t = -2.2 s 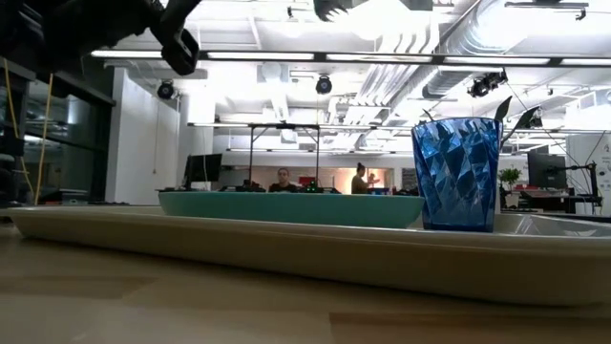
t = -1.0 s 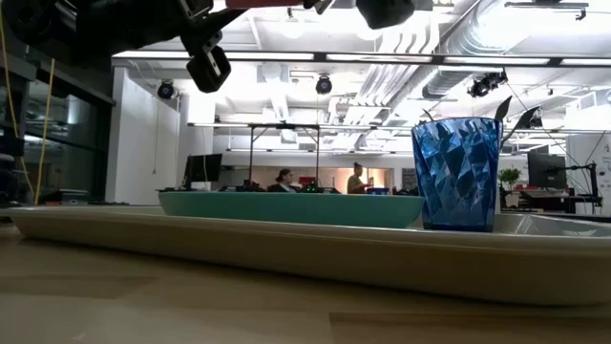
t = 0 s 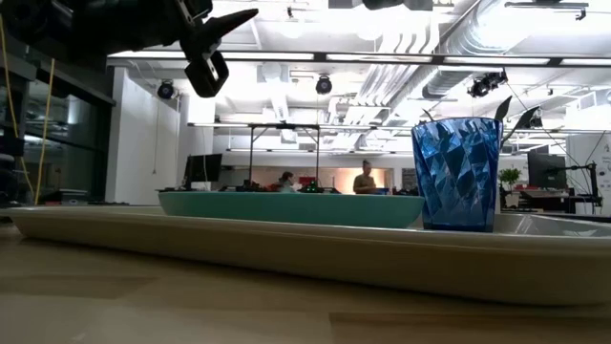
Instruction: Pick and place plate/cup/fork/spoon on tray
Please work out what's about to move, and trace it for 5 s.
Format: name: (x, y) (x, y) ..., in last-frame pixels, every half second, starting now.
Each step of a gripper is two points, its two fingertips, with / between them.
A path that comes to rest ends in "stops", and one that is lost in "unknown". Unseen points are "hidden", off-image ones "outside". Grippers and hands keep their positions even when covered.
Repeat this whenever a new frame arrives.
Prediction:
fork with red handle: hidden hidden hidden hidden hidden hidden hidden hidden (189, 138) (179, 181) (176, 210)
robot's left gripper: (255, 8)/outside outside outside outside outside outside outside (246, 11)/(246, 11) (179, 139)/(179, 139) (150, 187)/(151, 187) (159, 220)/(159, 220)
robot's right gripper: outside (298, 1)/(298, 1) outside outside outside outside outside outside outside outside outside

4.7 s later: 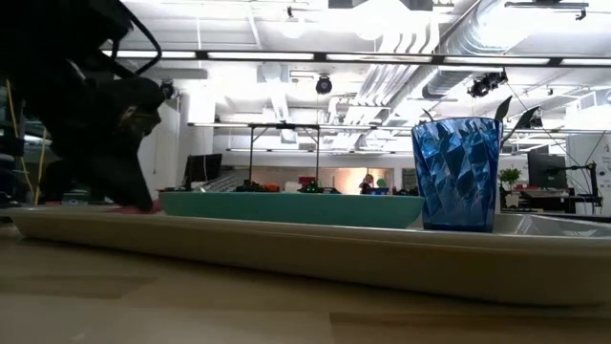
fork with red handle: (175, 198) (176, 211) (177, 213) (177, 213) (177, 213) hidden hidden hidden hidden hidden hidden
beige tray: (332, 248) (332, 248) (332, 248) (332, 248) (332, 248) (329, 248) (321, 246) (315, 245) stops
blue faceted cup: (457, 174) (457, 174) (457, 174) (457, 174) (457, 174) (455, 174) (448, 174) (442, 174) stops
robot's left gripper: (148, 209)/(148, 209) (163, 220)/(163, 220) (170, 219)/(170, 219) (169, 220)/(169, 220) (161, 226)/(165, 223) (162, 225)/(169, 220) (164, 221)/(171, 217) (174, 198)/(180, 194) (225, 68)/(227, 62) outside (183, 8)/(183, 8)
robot's right gripper: outside outside outside outside outside outside outside outside outside (488, 38)/(488, 38) (471, 40)/(471, 40)

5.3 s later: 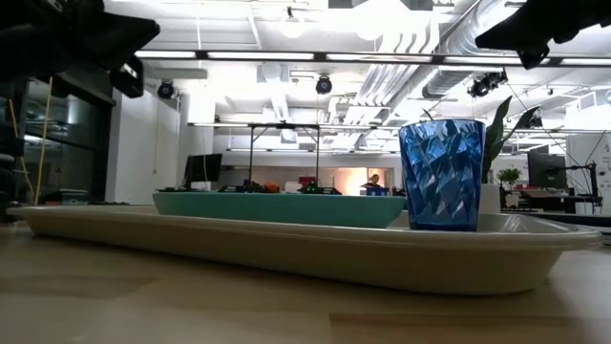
robot's left gripper: (157, 27)/(157, 27) (155, 27)/(155, 27) (155, 30)/(155, 30) (155, 30)/(155, 30) (155, 30)/(155, 30) (145, 66)/(145, 66) stops
robot's right gripper: (475, 41)/(475, 41) (487, 22)/(487, 22) (480, 38)/(480, 38) (481, 79)/(481, 79) (475, 98)/(475, 98) (482, 87)/(482, 87) (486, 72)/(486, 72) stops

